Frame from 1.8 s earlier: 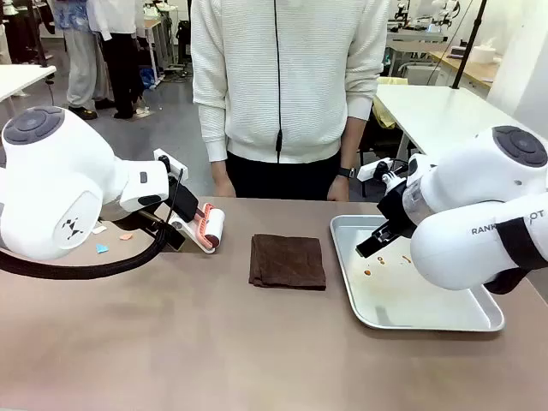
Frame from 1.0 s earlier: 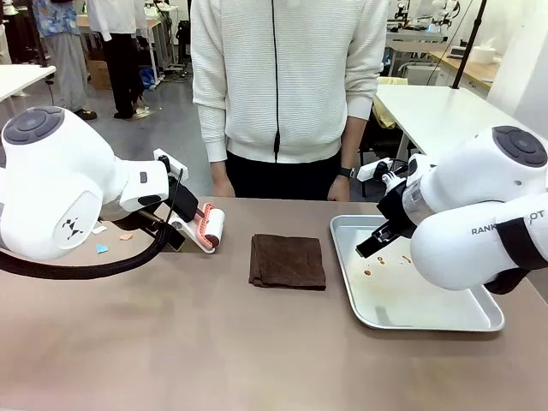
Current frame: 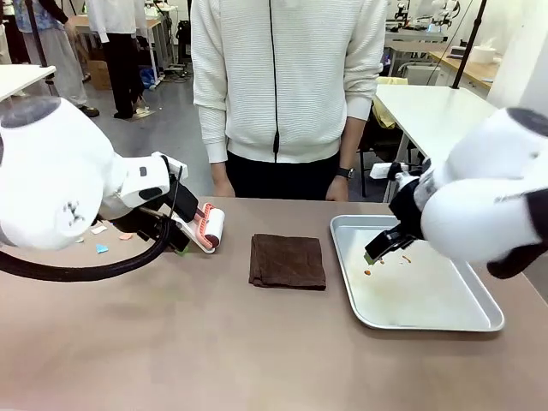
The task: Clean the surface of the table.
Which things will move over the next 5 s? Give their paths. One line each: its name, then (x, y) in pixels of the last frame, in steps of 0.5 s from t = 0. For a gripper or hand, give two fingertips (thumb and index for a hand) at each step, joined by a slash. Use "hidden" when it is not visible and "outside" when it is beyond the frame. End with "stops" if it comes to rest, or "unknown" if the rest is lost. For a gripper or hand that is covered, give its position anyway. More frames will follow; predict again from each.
robot's left gripper: (183, 254)/(152, 239) (140, 207)/(103, 214) outside outside outside outside outside (33, 135)/(13, 167) (125, 161)/(98, 181) (158, 183)/(130, 201) (158, 186)/(130, 204)
robot's right gripper: (399, 247)/(367, 259) (447, 235)/(412, 223) outside outside outside outside outside outside/(537, 171) (403, 226)/(371, 216) (333, 250)/(300, 235) (327, 259)/(292, 242)

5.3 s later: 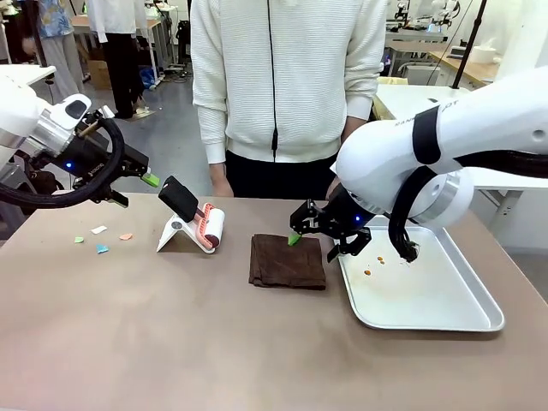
pink lint roller with black handle: (195, 214) (195, 214) (195, 214) (195, 214) (195, 214) (196, 214) (197, 214) (197, 213) (196, 202) (170, 181) (110, 170)
brown cloth: (287, 262) (287, 262) (287, 262) (287, 262) (287, 262) (287, 262) (287, 261) (286, 261) (285, 256) (299, 237) (344, 234)
robot's left gripper: (158, 186)/(130, 204) (169, 177)/(142, 197) (186, 183)/(161, 202) (186, 183)/(162, 203) (191, 187)/(170, 205) (191, 192)/(176, 204) (186, 196)/(181, 201) (186, 196)/(181, 201) (188, 184)/(183, 190) (160, 165)/(157, 170) (86, 154)/(85, 163)
robot's right gripper: (326, 260)/(291, 242) (322, 251)/(289, 236) (320, 259)/(287, 247) (323, 263)/(289, 253) (322, 264)/(289, 255) (317, 266)/(295, 260) (305, 261)/(300, 259) (304, 260)/(301, 259) (293, 251)/(290, 250) (293, 215)/(291, 212) (351, 210)/(351, 206)

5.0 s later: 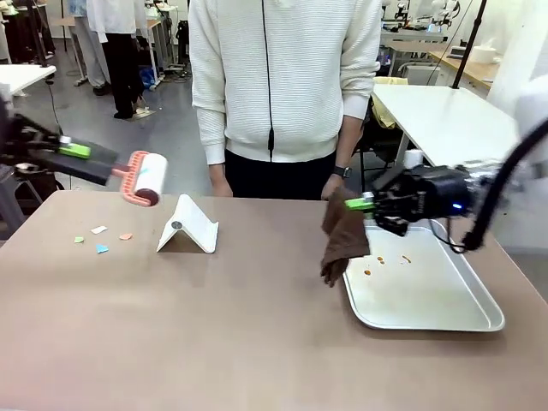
pink lint roller with black handle: (110, 170) (54, 184) (16, 191) (3, 190) (3, 188) (3, 188) (3, 188) (3, 188) (3, 188) (14, 212) (25, 236)
brown cloth: (344, 234) (457, 221) (527, 219) (535, 233) stops
hand on the left: (232, 199)/(224, 207) (232, 198)/(224, 207) (232, 198)/(224, 207) (233, 199)/(225, 207) (234, 199)/(226, 208) (234, 199)/(226, 207) (218, 141)/(218, 147) (169, 150)/(130, 152) (164, 165)/(126, 176) (166, 165)/(129, 176) (168, 165)/(133, 176)
robot's left gripper: (86, 154)/(85, 163) (0, 174)/(4, 183) outside outside outside outside outside outside outside outside outside
robot's right gripper: (351, 210)/(351, 206) (492, 176)/(494, 172) outside outside stops

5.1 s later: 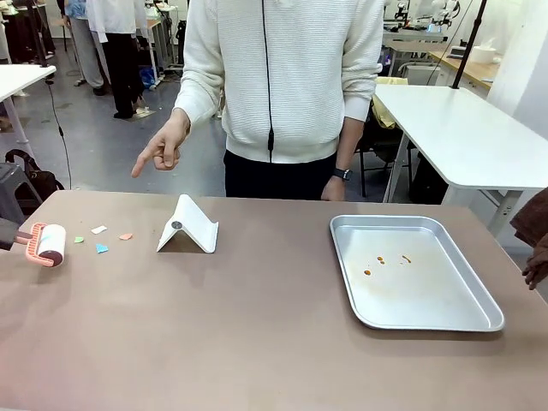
pink lint roller with black handle: (27, 241) (30, 242) (37, 244) (58, 239) (80, 234) (102, 232) (104, 219) (78, 184) (39, 161) (26, 167) (12, 172)
green paper scrap: (79, 240) (79, 240) (79, 240) (98, 235) (113, 230) hidden hidden hidden hidden hidden hidden
blue paper scrap: (102, 248) (102, 248) (102, 248) hidden hidden (131, 231) (139, 218) (113, 181) (69, 153) (48, 157) (27, 161)
hand on the left: (169, 165)/(134, 176) (168, 164)/(133, 176) (167, 164)/(133, 176) (193, 182)/(174, 193) (210, 198)/(203, 207) (204, 201)/(197, 212) (206, 201)/(198, 212) (211, 198)/(202, 207) (226, 197)/(217, 207) (231, 197)/(223, 207) (237, 198)/(229, 207)
hand on the right: (321, 200)/(330, 209) (320, 200)/(328, 209) (319, 199)/(327, 208) (313, 199)/(322, 208) (310, 199)/(319, 208) (314, 202)/(323, 210) (311, 202)/(320, 212) (306, 200)/(315, 209) (308, 200)/(316, 209) (317, 200)/(326, 209) (326, 200)/(335, 209)
robot's left gripper: outside outside (8, 230)/(3, 238) (31, 228)/(26, 236) (64, 222)/(60, 229) (91, 218)/(86, 225) (93, 214)/(89, 221) (51, 163)/(51, 171) outside outside outside

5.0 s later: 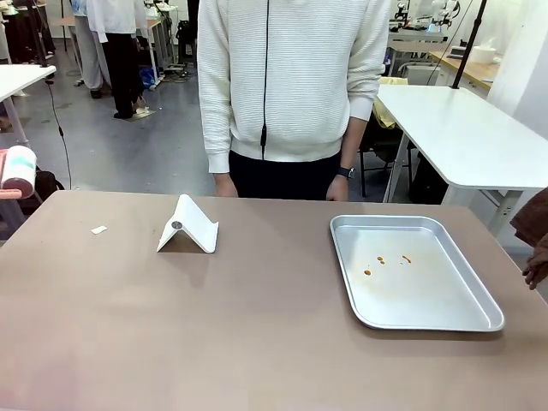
pink lint roller with black handle: (12, 172) (26, 194) (40, 216) (52, 224) (78, 217) (81, 188) (78, 154) (22, 124) (12, 172) (13, 185) (14, 185)
blue paper scrap: (27, 161) (49, 187) (72, 214) (86, 223) hidden hidden hidden (6, 112) (14, 166) (16, 179) (16, 178)
hand on the left: (237, 198)/(229, 207) (237, 199)/(229, 208) (237, 199)/(229, 209) (236, 199)/(228, 209) (236, 199)/(228, 209) (237, 199)/(228, 209) (237, 199)/(229, 208) (237, 199)/(229, 208) (252, 197)/(242, 206) stops
robot's left gripper: outside (4, 194)/(3, 203) (18, 209)/(15, 217) (29, 213)/(25, 221) (57, 209)/(53, 216) (86, 200)/(83, 207) (62, 149)/(63, 157) outside outside outside outside

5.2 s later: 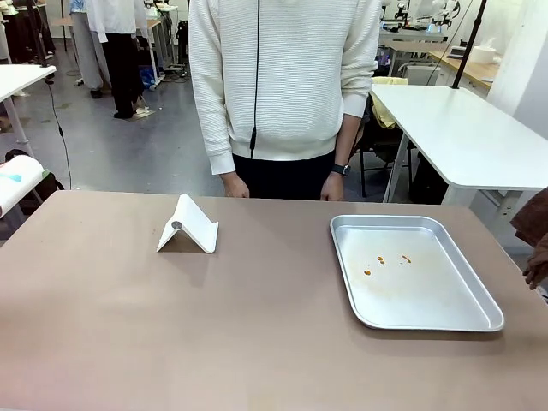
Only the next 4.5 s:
brown cloth: (535, 233) (505, 236) (475, 238) (460, 251) (444, 267) (428, 270) (407, 272) (390, 278) (390, 285) (403, 286)
hand on the left: (248, 196)/(242, 203) (245, 196)/(239, 204) (242, 197)/(235, 204) (239, 197)/(232, 205) (238, 197)/(231, 205) stops
robot's right gripper: outside outside (502, 210)/(503, 207) (462, 236)/(461, 234) (440, 254)/(438, 252) (411, 258)/(409, 257) (385, 264)/(383, 262) (364, 273)/(362, 272) (370, 288)/(369, 287) (389, 293)/(388, 292)

